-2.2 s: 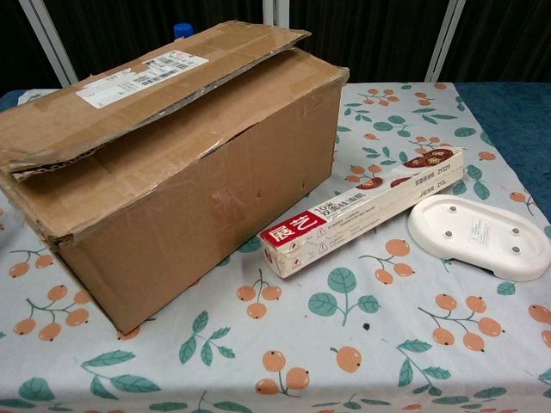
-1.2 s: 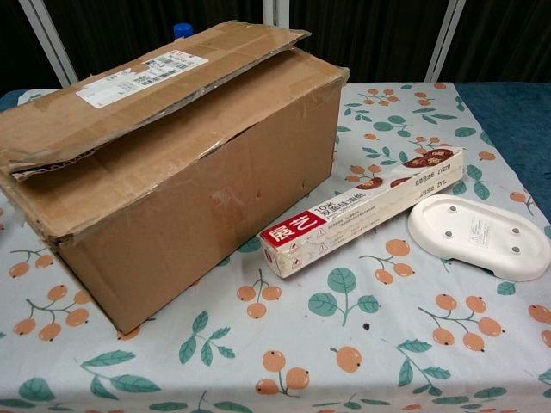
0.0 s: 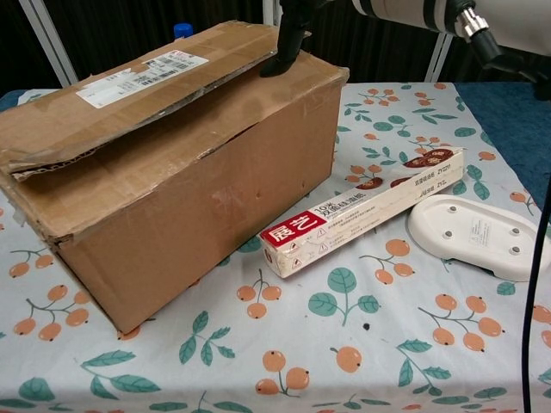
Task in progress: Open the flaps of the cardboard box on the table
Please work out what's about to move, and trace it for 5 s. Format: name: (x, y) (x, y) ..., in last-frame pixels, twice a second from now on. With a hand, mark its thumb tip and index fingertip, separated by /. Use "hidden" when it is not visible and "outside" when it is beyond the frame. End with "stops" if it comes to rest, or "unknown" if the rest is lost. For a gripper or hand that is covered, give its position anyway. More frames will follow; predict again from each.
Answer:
brown cardboard box: (170, 162) (170, 162) (162, 145) (163, 146) (169, 158) (169, 158) (169, 158) (170, 157) (176, 150) (173, 139) (195, 155)
left robot hand: outside outside outside outside outside (2, 84)/(38, 33) (6, 98)/(52, 49) (13, 115)/(79, 72) (17, 73)/(102, 43) outside (230, 88)/(247, 46)
right robot hand: (263, 73)/(280, 22) (229, 82)/(239, 30) (155, 6)/(176, 0) outside outside outside outside outside outside outside outside

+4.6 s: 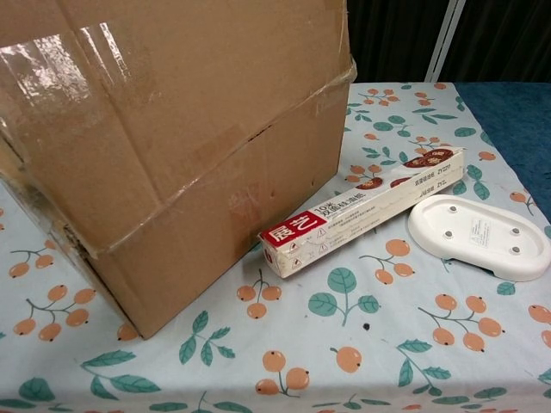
brown cardboard box: (174, 138) (202, 162) (198, 185) (198, 185) (201, 183) (203, 180) (203, 177) (202, 181) stops
left robot hand: outside (230, 88)/(247, 46) (168, 40)/(197, 10) (121, 74)/(92, 31) (177, 68)/(175, 50) (215, 65)/(231, 62) outside outside (196, 14)/(220, 39) (197, 62)/(225, 78) (196, 122)/(224, 123)

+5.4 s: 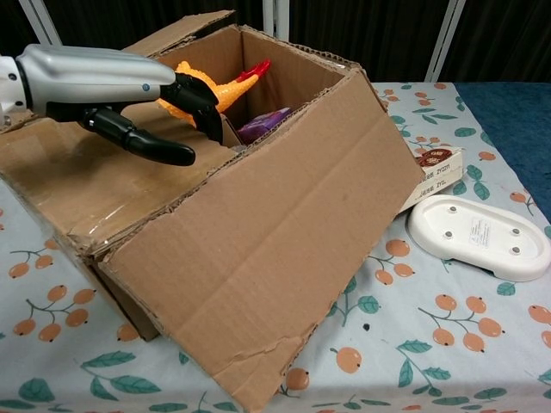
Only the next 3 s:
brown cardboard box: (199, 185) (193, 188) (190, 185) (188, 184) (190, 190) (188, 194) (188, 199)
left robot hand: (193, 157)/(218, 146) (188, 109)/(207, 114) (157, 43)/(187, 73) outside outside outside outside

